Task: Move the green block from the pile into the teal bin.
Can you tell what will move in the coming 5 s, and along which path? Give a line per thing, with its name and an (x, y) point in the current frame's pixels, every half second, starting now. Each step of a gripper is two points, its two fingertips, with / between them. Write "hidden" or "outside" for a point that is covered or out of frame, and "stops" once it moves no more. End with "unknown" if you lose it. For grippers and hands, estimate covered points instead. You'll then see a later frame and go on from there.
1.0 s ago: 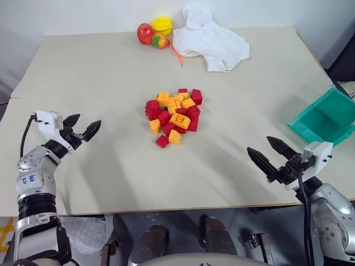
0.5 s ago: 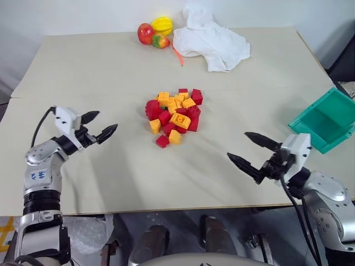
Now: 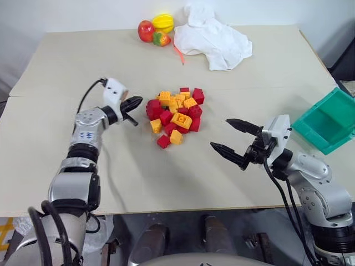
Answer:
green block: (166, 109) (190, 116) (188, 120) (186, 119) (185, 119) (187, 119) (185, 119) (189, 119) (189, 116) (212, 133) (234, 150)
pile of red and yellow blocks: (175, 115) (189, 120) (189, 123) (188, 122) (188, 122) (188, 122) (188, 122) (189, 123) (191, 122) stops
left gripper: (142, 98)/(137, 125) (179, 109)/(165, 134) (193, 112)/(171, 137) (177, 101)/(168, 126) (136, 111)/(140, 128) (137, 106)/(145, 128) (181, 111)/(186, 130) (187, 112)/(192, 132) (185, 113)/(186, 122) (210, 126)/(210, 140) (236, 139)/(234, 157)
right gripper: (226, 120)/(210, 142) (232, 127)/(214, 147) (232, 121)/(214, 142) (231, 118)/(214, 139) (239, 122)/(224, 144) (240, 125)/(228, 148) (242, 125)/(227, 148) (247, 127)/(229, 147) (250, 127)/(231, 146) (270, 132)/(248, 151) (289, 136)/(265, 155)

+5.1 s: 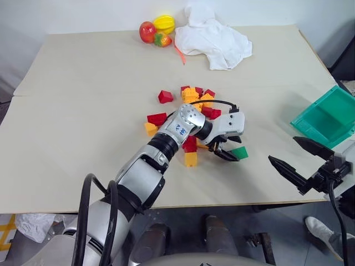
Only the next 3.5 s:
left gripper: (241, 142)/(239, 161) (219, 113)/(219, 139) (180, 121)/(179, 147) (164, 133)/(165, 164) (166, 136)/(167, 167) (174, 133)/(175, 163) (176, 125)/(180, 152) (169, 123)/(174, 147)
right gripper: (293, 137)/(268, 156) (304, 158)/(278, 179) (243, 147)/(227, 166) (240, 142)/(222, 160) (240, 143)/(228, 154) (269, 125)/(253, 137) (301, 108)/(279, 123) (293, 114)/(271, 130)

